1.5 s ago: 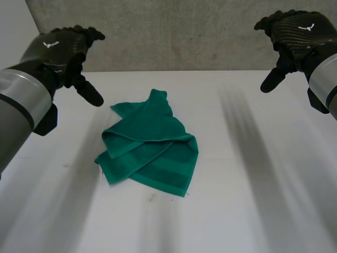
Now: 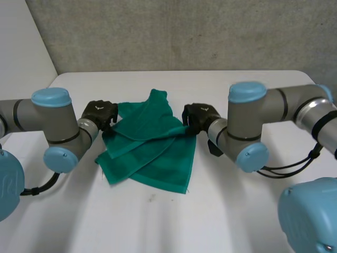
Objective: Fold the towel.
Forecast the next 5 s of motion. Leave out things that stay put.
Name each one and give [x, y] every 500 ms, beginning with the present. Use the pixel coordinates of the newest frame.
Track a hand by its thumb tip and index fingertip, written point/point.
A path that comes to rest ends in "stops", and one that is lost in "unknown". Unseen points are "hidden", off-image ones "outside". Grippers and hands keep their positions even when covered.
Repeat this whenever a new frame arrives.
green towel: [151, 144] [164, 134] [176, 125] [183, 137] [176, 68] [180, 97] [188, 151] stops
left robot hand: [112, 131]/[115, 121] [114, 127]/[117, 115] [117, 123]/[119, 110] [107, 121]/[111, 108] [81, 65]/[85, 51] [84, 105]/[87, 91] [92, 155]/[95, 141] [89, 149]/[93, 137] [87, 143]/[92, 130] stops
right robot hand: [187, 132]/[185, 124] [207, 103]/[205, 95] [227, 74]/[225, 65] [233, 103]/[230, 93] [247, 70]/[244, 57] [242, 118]/[232, 95] [256, 175]/[239, 145] [270, 185]/[254, 154] [266, 201]/[255, 171] stops

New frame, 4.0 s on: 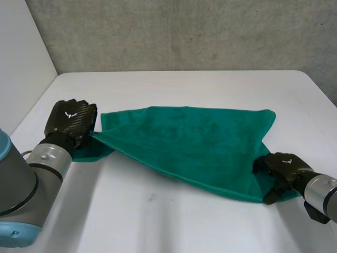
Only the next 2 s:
right robot hand: [266, 201]/[255, 171] [268, 202]/[255, 172] [269, 202]/[256, 172] [267, 203]/[255, 176] [272, 187]/[264, 169]

